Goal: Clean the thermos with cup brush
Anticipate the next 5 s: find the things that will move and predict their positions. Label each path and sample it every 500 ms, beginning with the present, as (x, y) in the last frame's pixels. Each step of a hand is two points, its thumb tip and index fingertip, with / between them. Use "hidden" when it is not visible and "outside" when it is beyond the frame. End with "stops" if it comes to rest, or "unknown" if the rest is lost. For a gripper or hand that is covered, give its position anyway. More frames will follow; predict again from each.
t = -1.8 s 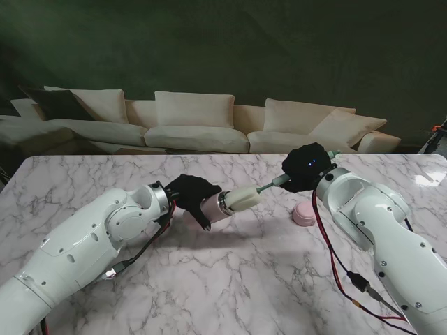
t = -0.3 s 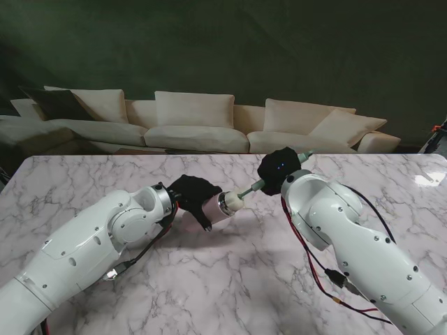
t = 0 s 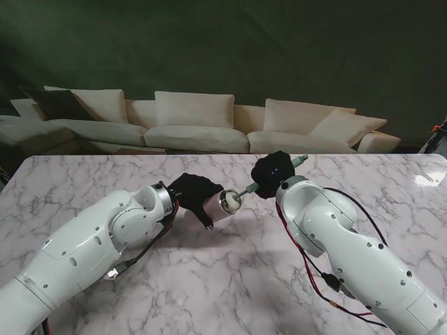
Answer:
sponge cup brush with green handle: (254, 186) (254, 186) (254, 186) (254, 186) (253, 187) (250, 189) (248, 192) (249, 190) (243, 192) (243, 191) (246, 189)
right robot hand: (260, 193)/(254, 176) (254, 195)/(245, 174) (248, 197)/(237, 172) (252, 195)/(241, 175) (256, 193)/(246, 177) (252, 195)/(243, 179) (251, 196)/(242, 180) (252, 195)/(245, 178) (247, 197)/(240, 179) stops

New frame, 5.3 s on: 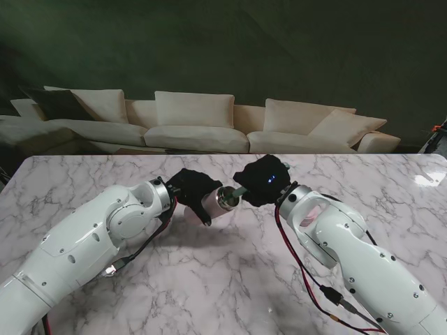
sponge cup brush with green handle: (238, 193) (237, 193) (239, 192) (253, 187) (271, 181) (298, 178) (313, 197) (312, 225) (304, 244) (300, 251) (299, 252)
left robot hand: (208, 224)/(221, 184) (208, 224)/(221, 185) (207, 225)/(220, 185) (207, 224)/(220, 184) (207, 224)/(220, 183) (205, 224)/(217, 183) (207, 222)/(217, 181) (210, 221)/(219, 179) stops
right robot hand: (242, 197)/(235, 179) (241, 197)/(234, 179) (243, 197)/(236, 178) (252, 194)/(247, 174) (268, 189)/(266, 169) (303, 184)/(301, 165) (320, 204)/(321, 187) (317, 232)/(320, 218) (306, 251)/(311, 237) (298, 254)/(307, 236) (294, 241)/(303, 216)

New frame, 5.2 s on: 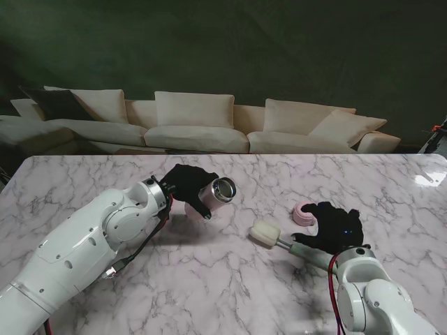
pink thermos: (210, 198) (211, 198) (211, 199) (211, 200) (212, 201) (213, 202) (214, 202) (214, 202) (217, 205) stops
pink thermos lid: (305, 214) (305, 214) (305, 214) (305, 214) (305, 214) (306, 214) (305, 205) (292, 185) (263, 179) (244, 186) (237, 190)
left robot hand: (208, 217)/(217, 176) (209, 218)/(218, 176) (209, 218)/(218, 177) (210, 219)/(219, 178) (210, 221)/(220, 179) (211, 222)/(221, 180) (211, 223)/(222, 181) (212, 223)/(223, 181) (215, 225)/(226, 183) stops
right robot hand: (292, 237)/(302, 209) (291, 231)/(298, 204) (289, 225)/(294, 199) (290, 224)/(293, 200) (293, 226)/(294, 205) (294, 227)/(296, 206) (292, 216)/(296, 195) (279, 195)/(284, 172) (249, 192)/(253, 167) (230, 198)/(234, 174) (225, 202)/(226, 179)

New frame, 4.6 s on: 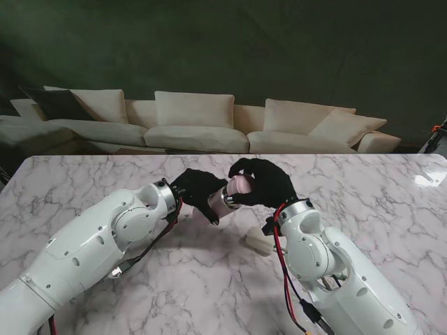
pink thermos lid: (240, 187) (236, 191) (235, 192) (235, 194) (235, 195) (234, 195) (233, 194) (234, 195) (235, 197) stops
right robot hand: (226, 200)/(230, 175) (224, 203)/(226, 179) (219, 196)/(227, 178) (213, 189)/(224, 171) (209, 187)/(220, 163) (222, 188)/(229, 155) (252, 195)/(238, 159) (257, 202)/(231, 172) (243, 208)/(225, 180) (228, 206)/(226, 182) (224, 206)/(226, 170)

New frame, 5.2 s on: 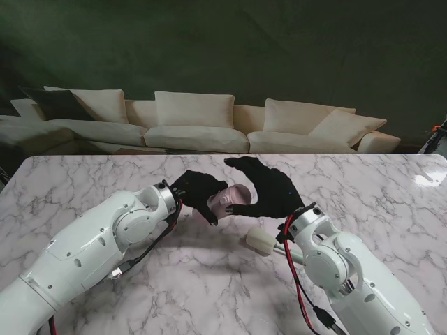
right robot hand: (226, 209)/(225, 161) (226, 206)/(232, 171) (226, 203)/(230, 167) (226, 207)/(232, 169) (225, 197)/(231, 165) (234, 211)/(228, 167) (230, 210)/(229, 177) (225, 203)/(230, 167) (228, 209)/(229, 168) (228, 214)/(225, 180) (225, 216)/(223, 185)

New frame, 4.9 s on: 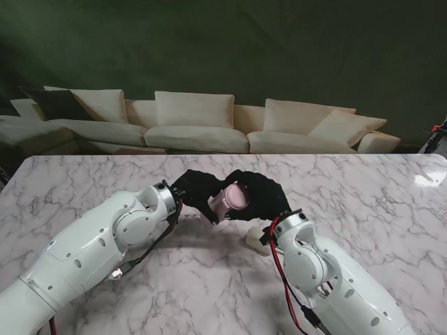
pink thermos: (221, 207) (223, 208) (225, 210) (226, 209) (229, 207) (246, 200) (274, 188) (291, 190) (295, 195) stops
pink thermos lid: (235, 197) (233, 197) (232, 197) (233, 194) (236, 191) (252, 183) (278, 168) (293, 168) (296, 173) (299, 176) (299, 175)
left robot hand: (216, 223)/(228, 184) (216, 222)/(228, 184) (217, 220)/(229, 184) (217, 216)/(226, 182) (221, 212)/(233, 176) (212, 197)/(220, 170) (193, 181)/(194, 166) (185, 186)/(185, 172) (184, 190)/(184, 177) stops
right robot hand: (226, 216)/(223, 185) (222, 214)/(225, 184) (219, 213)/(227, 183) (219, 210)/(229, 181) (221, 208)/(232, 177) (237, 198)/(248, 169) (263, 181)/(274, 156) (277, 178)/(290, 156) (280, 181)/(294, 160) (283, 183)/(297, 163) (283, 179)/(295, 163)

